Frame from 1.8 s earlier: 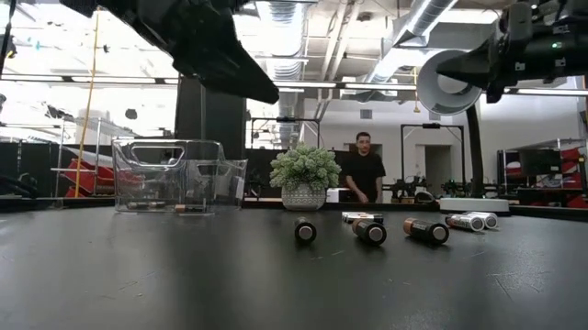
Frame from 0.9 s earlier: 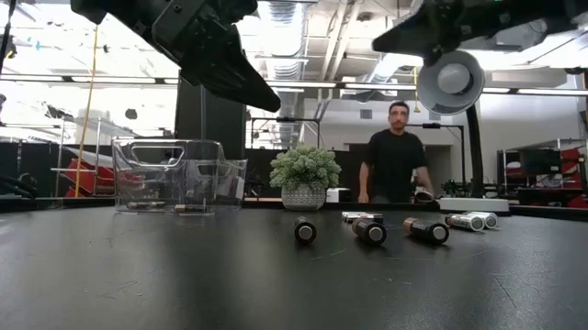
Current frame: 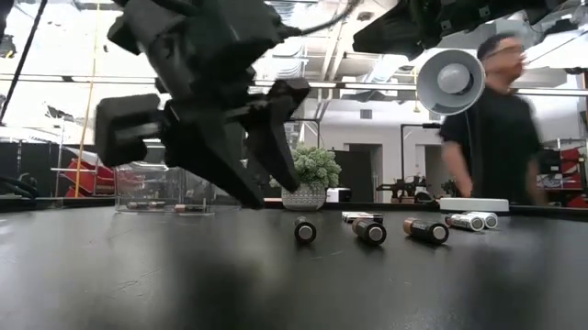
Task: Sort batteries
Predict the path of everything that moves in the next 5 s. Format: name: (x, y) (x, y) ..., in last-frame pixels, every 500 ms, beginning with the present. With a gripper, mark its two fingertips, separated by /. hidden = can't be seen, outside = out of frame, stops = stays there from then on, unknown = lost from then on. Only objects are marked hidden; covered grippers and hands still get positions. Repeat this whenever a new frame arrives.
black and copper battery: (305, 230) (302, 230) (304, 231) (302, 203) (295, 156) hidden (233, 94) (225, 122) (210, 169) (206, 196) (206, 204)
left gripper: (260, 207)/(296, 190) (276, 234)/(313, 216) (285, 240)/(312, 226) (288, 211)/(308, 201) (288, 163)/(306, 154) outside (230, 98)/(239, 94) (221, 125)/(230, 122) (207, 170)/(215, 167) (218, 159)/(228, 155) (255, 120)/(264, 116)
right gripper: (354, 49)/(355, 38) (358, 45)/(359, 35) (368, 34)/(370, 23) outside outside outside outside outside outside outside outside

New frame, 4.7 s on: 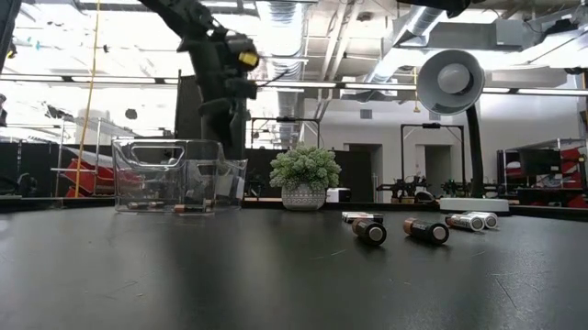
black and copper battery: (369, 231) (369, 231) (369, 231) (367, 231) (361, 232) (348, 235) (344, 236) (297, 208) (274, 141) (259, 94) (244, 89)
left gripper: (225, 149)/(236, 144) (275, 101)/(283, 97) (300, 135)/(322, 128) (330, 200)/(365, 185) (338, 230)/(378, 214) (327, 243)/(356, 230) (324, 246)/(348, 234) (284, 216)/(304, 207) (265, 149)/(281, 141) (251, 99)/(261, 92) (237, 93)/(246, 88)

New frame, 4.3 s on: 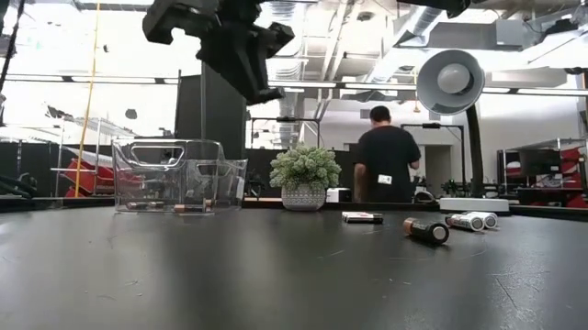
black and copper battery: (266, 96) (250, 91) (234, 86) (219, 82) (211, 148) (206, 182) (202, 196) (199, 204) stops
left gripper: (256, 101)/(267, 94) (242, 95)/(252, 90) (228, 89)/(237, 85) (214, 83)/(222, 80) (207, 150)/(216, 147) (205, 176)/(215, 173) (204, 177)/(217, 173) (211, 171)/(225, 166) (266, 92)/(272, 90) (310, 139)/(332, 130) (358, 195)/(392, 176)

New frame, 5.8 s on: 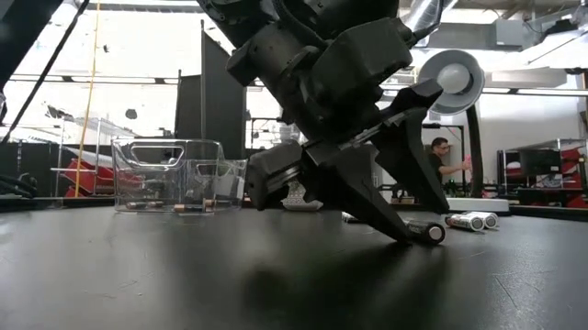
black and copper battery: (423, 231) (419, 232) (412, 232) (403, 231) (394, 231) (373, 227) (344, 220) (318, 142) (267, 78) (222, 134) (210, 165)
left gripper: (408, 242)/(447, 213) (410, 243)/(438, 220) (404, 242)/(428, 222) (394, 241)/(413, 225) (384, 240)/(401, 226) (363, 235)/(380, 223) (332, 225)/(348, 216) (311, 147)/(323, 139) (263, 80)/(269, 75) (218, 136)/(226, 132) (207, 166)/(215, 163)
right gripper: outside (447, 11)/(448, 6) (445, 10)/(447, 4) (443, 7)/(445, 2) (441, 6)/(443, 1) (445, 17)/(447, 12) (451, 37)/(453, 31) stops

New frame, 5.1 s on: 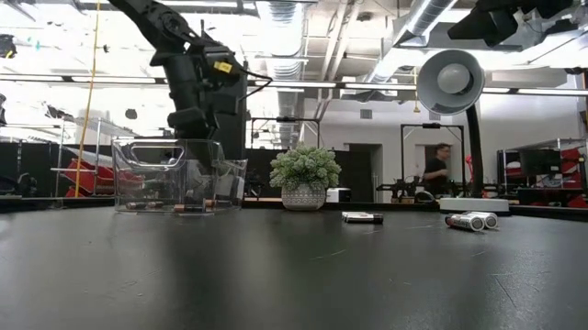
black and copper battery: (210, 170) (210, 169) (214, 174) (215, 186) (217, 197) (218, 204) stops
left gripper: (206, 171)/(214, 168) (206, 171)/(214, 167) (210, 176)/(220, 171) (219, 131)/(227, 126) (229, 85)/(235, 80) (224, 42)/(229, 38) (187, 13)/(193, 9) (132, 18)/(137, 11) (157, 21)/(161, 14) (155, 28)/(159, 20) (155, 29)/(159, 22)
right gripper: (447, 37)/(449, 31) (442, 40)/(444, 35) (442, 40)/(444, 35) (433, 50)/(435, 44) (425, 59)/(426, 54) (406, 78)/(406, 72) (377, 116)/(376, 108) (364, 164)/(362, 155) (346, 189)/(343, 182) (358, 212)/(354, 206) (361, 219)/(357, 213)

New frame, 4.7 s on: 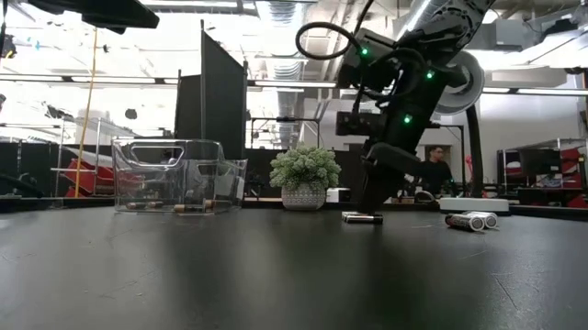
silver battery: (357, 216) (357, 216) (355, 216) (350, 214) (334, 200) (319, 186) (310, 178) hidden hidden hidden hidden
right gripper: (362, 218)/(357, 213) (361, 219)/(357, 214) (357, 219)/(355, 214) (352, 216)/(350, 211) (336, 203)/(335, 197) (321, 190)/(320, 184) (311, 182)/(311, 176) outside outside outside outside

